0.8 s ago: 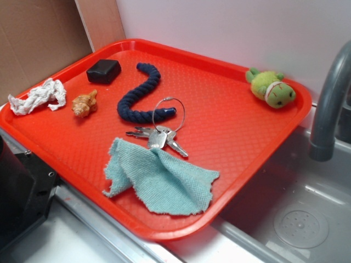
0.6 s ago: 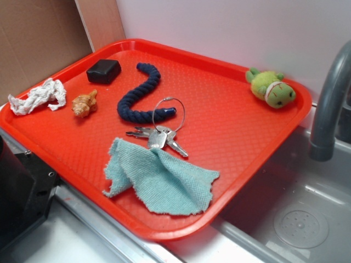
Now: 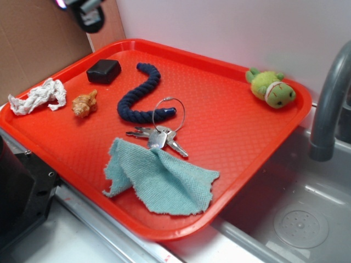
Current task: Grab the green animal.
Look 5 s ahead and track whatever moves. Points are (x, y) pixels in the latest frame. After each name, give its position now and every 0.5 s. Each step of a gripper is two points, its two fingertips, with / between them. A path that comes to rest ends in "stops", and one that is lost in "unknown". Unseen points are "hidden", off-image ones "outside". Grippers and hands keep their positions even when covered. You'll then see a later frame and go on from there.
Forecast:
robot's right gripper: (74, 10)/(96, 24) (93, 13)/(112, 32) (157, 28)/(169, 53) (237, 40)/(233, 76) (246, 57)/(243, 90) (245, 56)/(243, 90) (256, 56)/(269, 94) (262, 66)/(275, 102) (273, 74)/(279, 109) (253, 89)/(259, 108) (255, 63)/(257, 79)

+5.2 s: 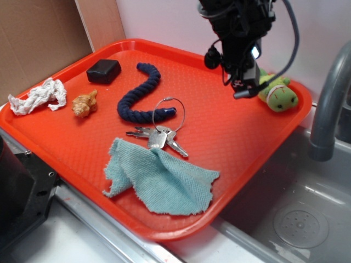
green plush turtle: (275, 91) (275, 91) (275, 93) (271, 96) (257, 99) (204, 135) (213, 132) (216, 128) (214, 127) (161, 55) (120, 11)
robot's right gripper: (259, 55)/(259, 81) (282, 63)/(275, 102) (288, 80)/(280, 113) (279, 91)/(278, 107) (260, 104)/(262, 115) (211, 85)/(215, 101) (223, 80)/(206, 113) (225, 118)/(204, 146) (227, 128)/(214, 148) (168, 56)/(169, 76) (96, 6)/(114, 18)

